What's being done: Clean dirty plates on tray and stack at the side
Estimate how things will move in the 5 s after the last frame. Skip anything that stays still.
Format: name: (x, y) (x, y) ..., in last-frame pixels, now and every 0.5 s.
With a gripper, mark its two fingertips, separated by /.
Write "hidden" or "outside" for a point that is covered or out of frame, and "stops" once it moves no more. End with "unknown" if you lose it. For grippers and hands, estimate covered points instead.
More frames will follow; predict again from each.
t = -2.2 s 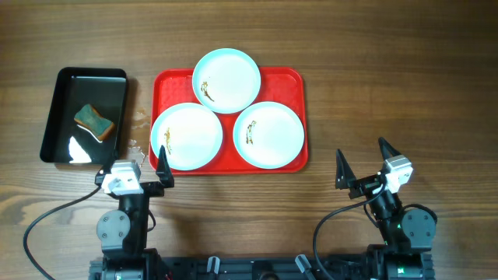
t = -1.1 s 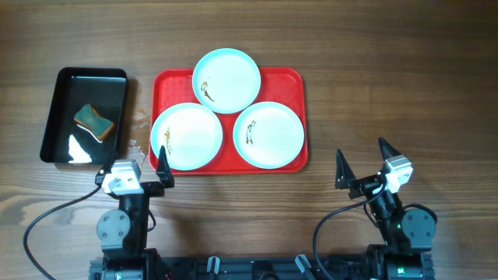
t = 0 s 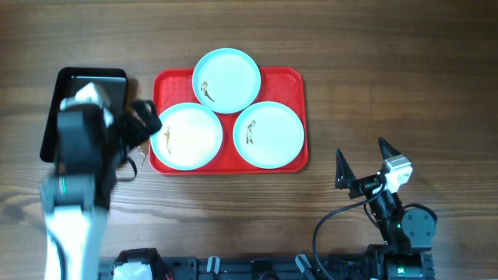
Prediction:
green and orange sponge: hidden (94, 122) (94, 122) (93, 128) (94, 129) (94, 130) (94, 131) (94, 132) (93, 133) (67, 100) (59, 69)
robot's left gripper: (119, 128)/(153, 106) (67, 126)/(97, 99) (93, 136)/(112, 116) (99, 133)/(103, 129) (74, 133)/(98, 110) (77, 143)/(103, 120) (80, 139)/(106, 116) (76, 127)/(93, 111) (85, 142)/(104, 125) (89, 125)/(89, 125) (97, 116)/(97, 116)

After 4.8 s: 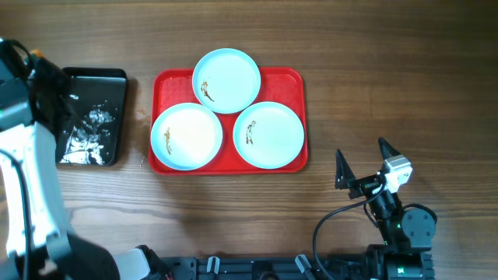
green and orange sponge: (40, 67) (89, 72) (80, 90) (79, 93) stops
robot's left gripper: (51, 75)/(51, 75) (94, 77)/(94, 77) (82, 98)/(82, 98) stops

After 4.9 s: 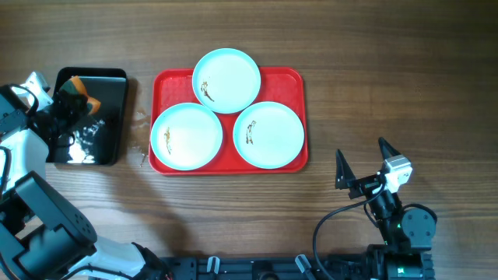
robot's right gripper: (338, 150)/(378, 139) (338, 150)/(378, 139) (338, 150)/(378, 139) (338, 150)/(378, 139) (338, 150)/(378, 139) (338, 150)/(378, 139) (338, 150)/(378, 139) (338, 150)/(378, 139) (338, 150)/(378, 139) (338, 154)/(354, 142) (273, 103)/(307, 89)

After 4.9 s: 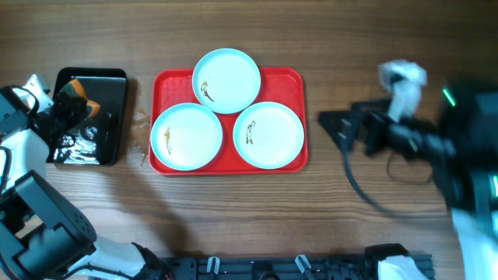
green and orange sponge: (79, 98) (79, 97) (79, 97) (79, 97) (70, 84) (109, 96) (160, 116) (174, 144) (163, 127) (177, 134) hidden
robot's left gripper: (83, 101)/(83, 101) (83, 101)/(83, 101) (83, 101)/(83, 101) (83, 102)/(83, 102) (81, 94)/(81, 94) (85, 97)/(85, 97) (164, 119)/(164, 119) (174, 148)/(174, 148) (158, 132)/(158, 132) (189, 137)/(189, 137) (137, 128)/(137, 128)
robot's right gripper: (319, 115)/(350, 105) (214, 110)/(233, 107) (209, 125)/(223, 119) (212, 126)/(222, 122) (217, 124)/(217, 123) stops

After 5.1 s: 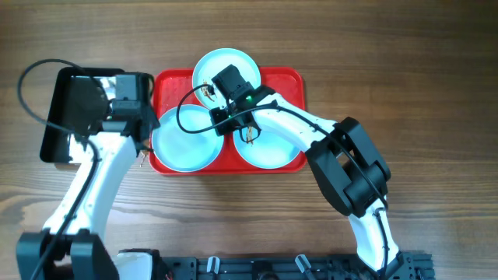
light blue plate: (188, 138) (192, 116) (197, 95) (199, 93) (202, 78) (250, 75) (324, 82) (353, 86) (350, 91) (347, 98) (346, 102)
robot's left gripper: (131, 119)/(131, 119) (86, 132)/(86, 132) (84, 136)/(84, 136) (82, 140)/(90, 132) (57, 135)/(85, 108) stops
robot's right gripper: (218, 124)/(218, 124) (231, 89)/(231, 88) (220, 69)/(221, 69) (219, 86)/(219, 85) (225, 89)/(225, 89) (249, 78)/(249, 78) (391, 92)/(391, 92) (389, 97)/(389, 97) (385, 102)/(385, 102) (373, 100)/(382, 107) (261, 123)/(296, 119)

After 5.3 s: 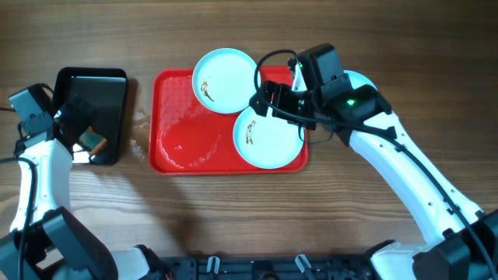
light blue plate: (226, 81) (226, 81) (226, 81) (226, 81) (228, 80) (223, 81) (198, 96) (184, 129) (192, 129) (185, 125) (185, 125)
robot's left gripper: (58, 135)/(86, 108) (58, 135)/(86, 108) (58, 135)/(86, 108) (58, 135)/(86, 108) (58, 135)/(86, 108) (58, 135)/(86, 108) (58, 135)/(86, 108) (58, 135)/(86, 108) (58, 135)/(86, 108) (58, 135)/(86, 108) (74, 141)/(99, 113)
robot's right gripper: (251, 102)/(285, 111) (239, 63)/(272, 63) (243, 66)/(270, 67) (252, 73)/(269, 74) (257, 75)/(264, 75) (258, 78)/(258, 79) (226, 95)/(226, 95) (221, 130)/(221, 130) (224, 125)/(224, 125) (218, 120)/(219, 120) (218, 119)/(218, 119)

